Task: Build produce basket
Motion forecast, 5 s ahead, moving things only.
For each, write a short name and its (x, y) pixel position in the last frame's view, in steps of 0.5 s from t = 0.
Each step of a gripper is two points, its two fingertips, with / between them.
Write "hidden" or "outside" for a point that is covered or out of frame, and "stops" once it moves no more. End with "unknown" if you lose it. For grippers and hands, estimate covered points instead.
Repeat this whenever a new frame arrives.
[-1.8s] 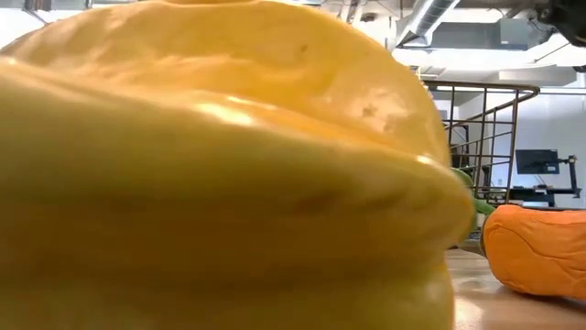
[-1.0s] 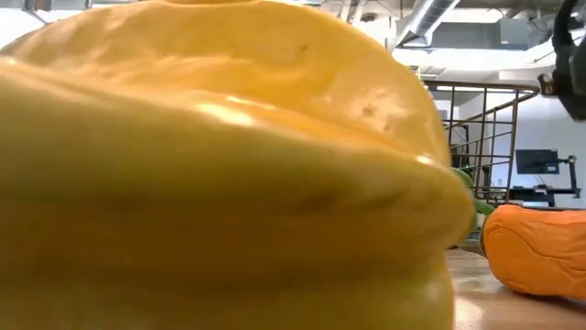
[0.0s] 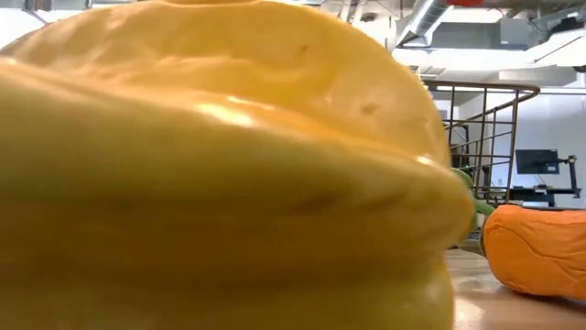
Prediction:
red vegetable: (464, 0) (377, 62) hidden hidden hidden hidden hidden hidden hidden hidden hidden
right gripper: outside (357, 57)/(389, 57) (307, 124)/(348, 124) (303, 128)/(354, 128) (307, 110)/(362, 110) outside outside outside outside outside outside

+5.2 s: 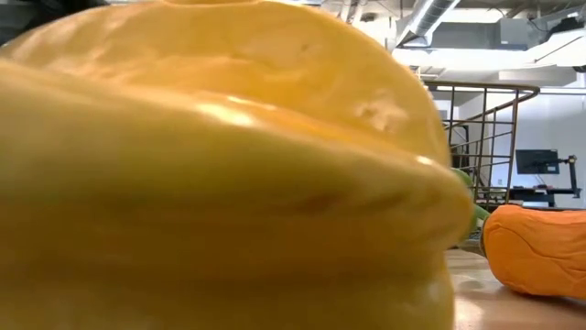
left gripper: (78, 128)/(124, 128) (66, 164)/(112, 164) (55, 183)/(101, 183) (69, 183)/(104, 183) (98, 161)/(125, 161) (128, 128)/(156, 128) outside outside (101, 119)/(146, 119) (93, 165)/(139, 165) (104, 174)/(143, 174)

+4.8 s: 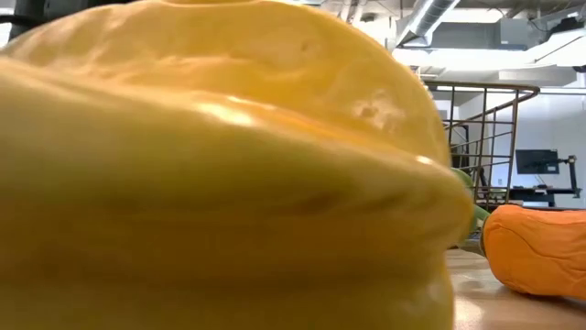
left gripper: (92, 183)/(137, 183) (122, 160)/(153, 160) outside outside outside outside outside (320, 37)/(339, 27) stops

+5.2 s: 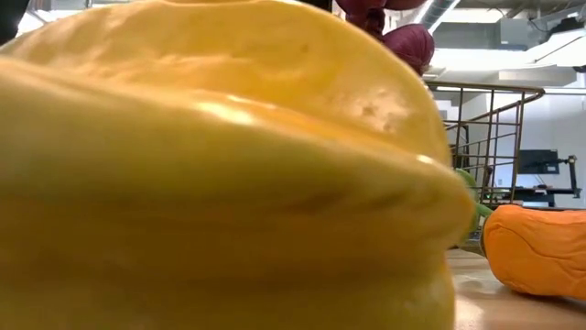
bunch of red onions: (386, 35) (432, 68) (429, 100) (412, 121) (398, 138) (398, 138) (398, 138) (400, 135) (411, 123) (421, 111) (428, 98)
wire basket: (413, 164) (413, 164) (413, 164) (413, 164) (413, 164) (413, 164) (413, 164) (414, 164) (420, 161) (426, 158) (427, 157)
left gripper: (320, 35)/(343, 26) (301, 44)/(347, 31) outside outside outside outside outside outside outside outside outside
right gripper: outside outside outside outside (358, 78)/(382, 69) (304, 109)/(341, 109) (292, 126)/(329, 126) (290, 133)/(326, 133) (298, 131)/(332, 131) (305, 129)/(338, 129) (315, 126)/(347, 126)

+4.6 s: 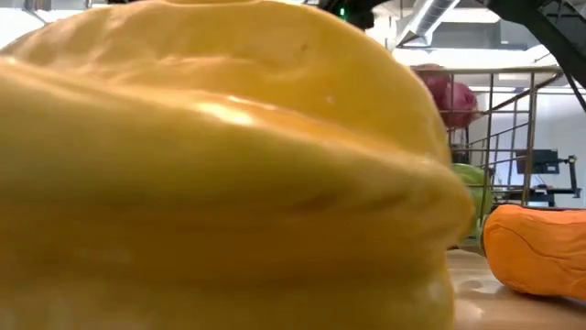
bunch of red onions: (423, 108) (429, 96) (435, 83) (440, 79) (443, 108) (440, 116) (436, 120) (432, 123) stops
right gripper: (307, 128)/(339, 128) (317, 125)/(349, 125) (326, 122)/(358, 122) (333, 122)/(366, 122) (326, 139)/(366, 139) outside outside outside outside outside outside

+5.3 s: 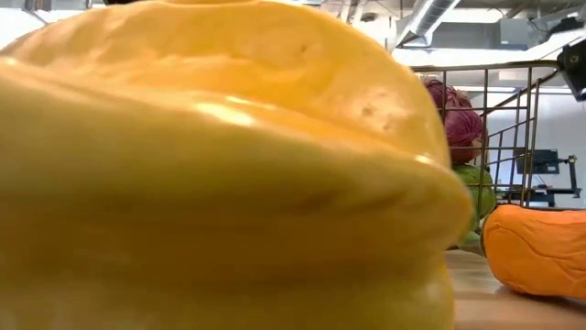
right gripper: outside outside outside (334, 105)/(385, 105) (327, 149)/(377, 149) (321, 164)/(375, 164) (316, 160)/(375, 160) (325, 138)/(375, 138) (343, 128)/(385, 128) outside outside

